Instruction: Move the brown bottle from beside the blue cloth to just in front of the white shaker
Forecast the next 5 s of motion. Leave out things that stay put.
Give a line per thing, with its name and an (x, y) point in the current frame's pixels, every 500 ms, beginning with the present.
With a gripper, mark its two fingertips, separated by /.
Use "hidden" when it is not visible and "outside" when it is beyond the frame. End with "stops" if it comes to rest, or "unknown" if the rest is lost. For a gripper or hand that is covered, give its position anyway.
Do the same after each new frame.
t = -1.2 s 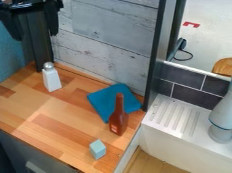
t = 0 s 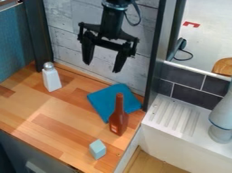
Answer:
brown bottle: (119, 118) (119, 118) (119, 118) (119, 118) (119, 118) (119, 118) (117, 113) (108, 96) (86, 77) (70, 76) (58, 77)
black robot gripper: (87, 65)/(116, 72) (93, 77)/(121, 85) (102, 85)/(129, 92) (111, 91)/(137, 99) (112, 97)/(137, 105) (114, 101)/(131, 107) (113, 97)/(125, 101) (104, 79)/(116, 83) (78, 62)/(90, 63) (60, 62)/(71, 63) (47, 61)/(58, 62)

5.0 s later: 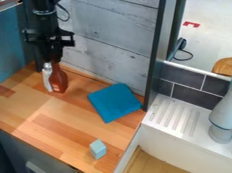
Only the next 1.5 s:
brown bottle: (58, 77) (56, 78) (55, 80) (54, 82)
black robot gripper: (47, 61)/(58, 62) (41, 61)/(57, 62) (35, 61)/(56, 62) (31, 61)/(56, 61)

